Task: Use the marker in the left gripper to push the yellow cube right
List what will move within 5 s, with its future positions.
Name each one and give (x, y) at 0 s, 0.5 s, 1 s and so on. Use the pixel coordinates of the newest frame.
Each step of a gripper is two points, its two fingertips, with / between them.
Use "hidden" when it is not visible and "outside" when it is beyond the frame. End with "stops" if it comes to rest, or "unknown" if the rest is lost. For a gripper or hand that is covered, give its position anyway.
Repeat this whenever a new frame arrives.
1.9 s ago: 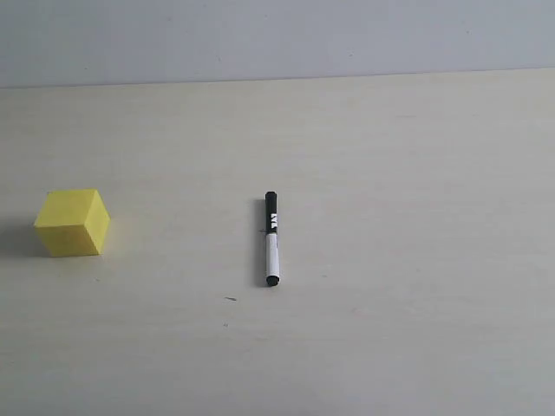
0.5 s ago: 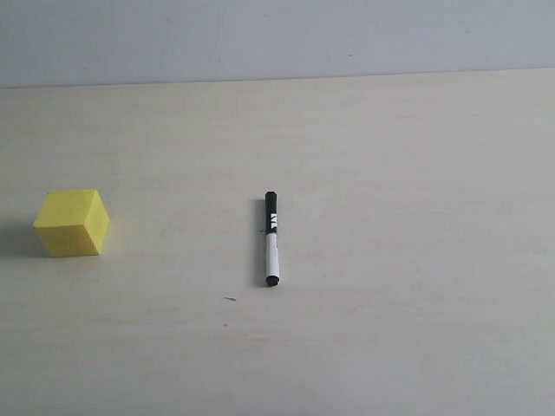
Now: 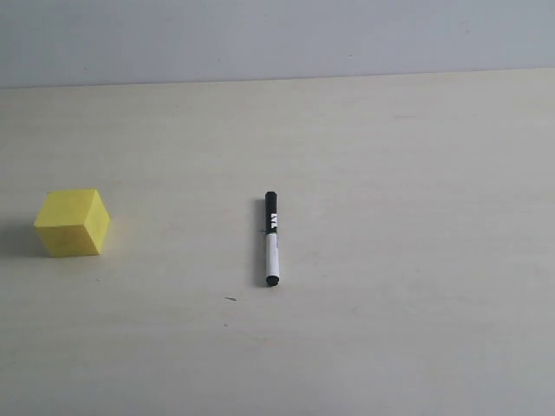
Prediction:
robot's left gripper: outside (107, 114)/(156, 117) (189, 183)/(228, 197) (246, 205)/(295, 203) (248, 233)/(295, 234) (243, 235)/(290, 238) (247, 232)/(293, 236) (265, 212)/(309, 215) (285, 214)/(329, 212) (249, 186)/(298, 189) (258, 231)/(307, 234)

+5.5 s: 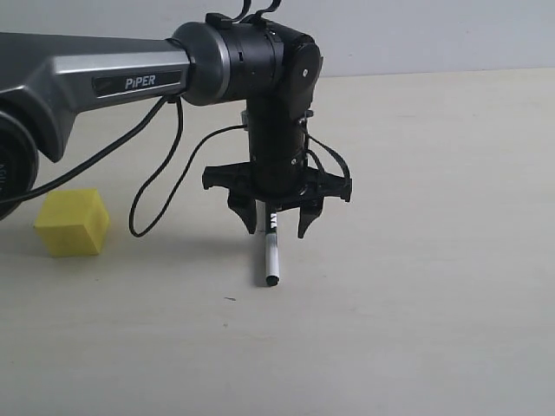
black and white marker: (271, 238) (271, 238) (271, 238) (271, 238) (271, 238) (271, 238) (271, 238) (271, 238) (290, 206) (206, 101) (71, 103)
robot's left gripper: (253, 228)/(301, 233) (246, 230)/(293, 238) (244, 230)/(291, 238) (244, 239)/(292, 245) (246, 239)/(294, 243) (246, 239)/(294, 244) (251, 241)/(299, 246) (247, 251)/(294, 257) (281, 206)/(296, 212) (180, 108)/(189, 121) (22, 98)/(29, 113)

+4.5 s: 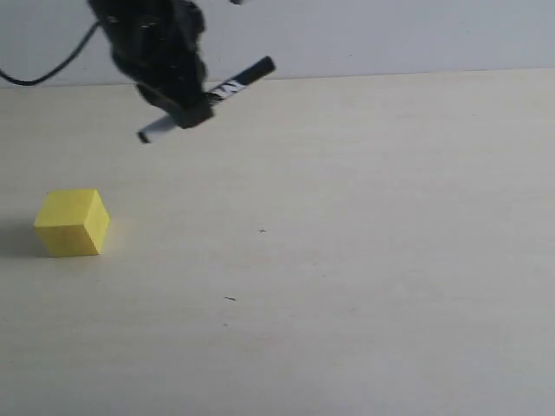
black and white marker: (206, 101) (71, 103) (4, 75) hidden hidden (3, 223) (11, 218) (33, 228) (75, 234) (118, 229) (139, 222)
yellow cube: (72, 223) (72, 223) (72, 223) (72, 223) (72, 223) (72, 223) (97, 223) (138, 224) (176, 222) (208, 217) (227, 211)
robot's left gripper: (180, 108)/(189, 121) (22, 98)/(29, 113) outside outside outside outside (22, 206)/(15, 218) (54, 217)/(46, 230) (81, 231)/(73, 243) (75, 236)/(72, 248) (128, 221)/(125, 234)

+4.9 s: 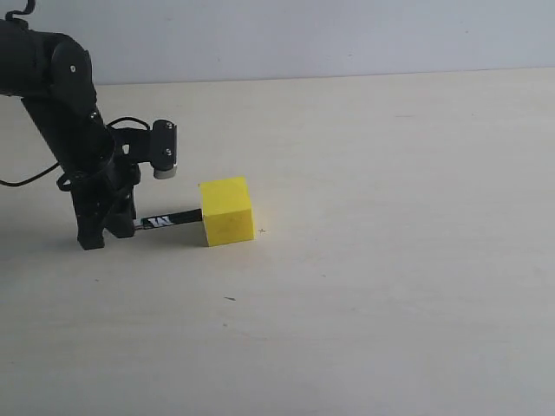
black and white marker: (146, 224) (114, 216) (138, 212) (162, 208) (175, 210) (169, 218) (167, 218) (172, 204) (171, 209) (197, 206) (228, 202)
yellow cube: (226, 211) (229, 211) (240, 210) (251, 210) (259, 210) (263, 210) (266, 211) (266, 211) (266, 211) (287, 210) (318, 210)
robot's left gripper: (127, 223)/(125, 236) (97, 216)/(94, 229) (156, 208)/(152, 220) (137, 205)/(133, 217) (170, 204)/(166, 217) (146, 223)/(142, 235) (144, 226)/(143, 238) (153, 196)/(153, 209) (155, 205)/(153, 217) (175, 210)/(172, 223) (193, 205)/(191, 217)

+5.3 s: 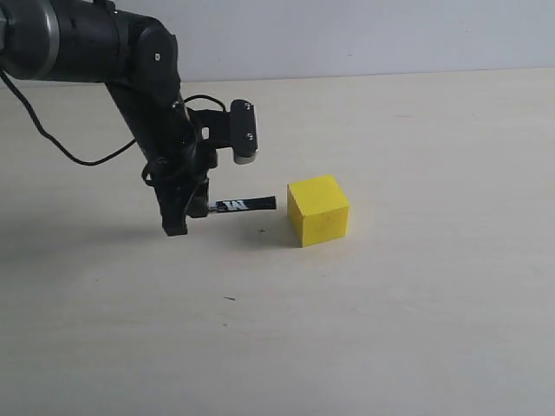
black and white marker: (221, 206) (247, 196) (235, 189) (239, 191) (249, 197) (271, 198) (319, 208) (337, 202) (347, 206) (351, 215) (346, 218)
yellow cube: (318, 210) (342, 205) (342, 205) (342, 205) (347, 205) (374, 209) (400, 211) (423, 211) (431, 211) (445, 212) (453, 213)
robot's left gripper: (202, 205)/(201, 218) (230, 194)/(230, 207) (214, 184)/(213, 196) (220, 185)/(219, 197) (235, 187)/(234, 199) (256, 192)/(254, 204) (299, 199)/(297, 212) (317, 198)/(317, 211) (320, 194)/(321, 207) (330, 203)/(331, 215) (357, 214)/(357, 227)

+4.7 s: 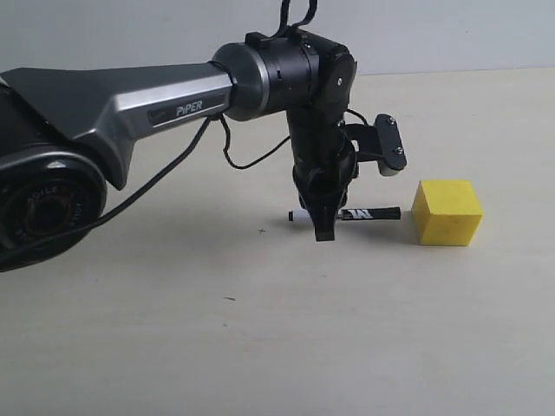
black and white marker: (345, 215) (346, 220) (343, 215) (351, 206) (381, 200) (374, 208) (336, 226) (409, 228) (388, 209) (391, 211) (394, 212)
yellow cube: (447, 212) (458, 213) (461, 213) (461, 213) (467, 221) (470, 226) (470, 226) (487, 221) stops
robot's left gripper: (329, 210)/(330, 223) (336, 216)/(336, 229) (323, 214)/(325, 226) (327, 209)/(330, 221) (363, 194)/(366, 208) (315, 192)/(319, 204) (317, 221)/(321, 235) (388, 224)/(393, 238) (368, 206)/(373, 220) (369, 209)/(374, 223) (370, 210)/(375, 224)

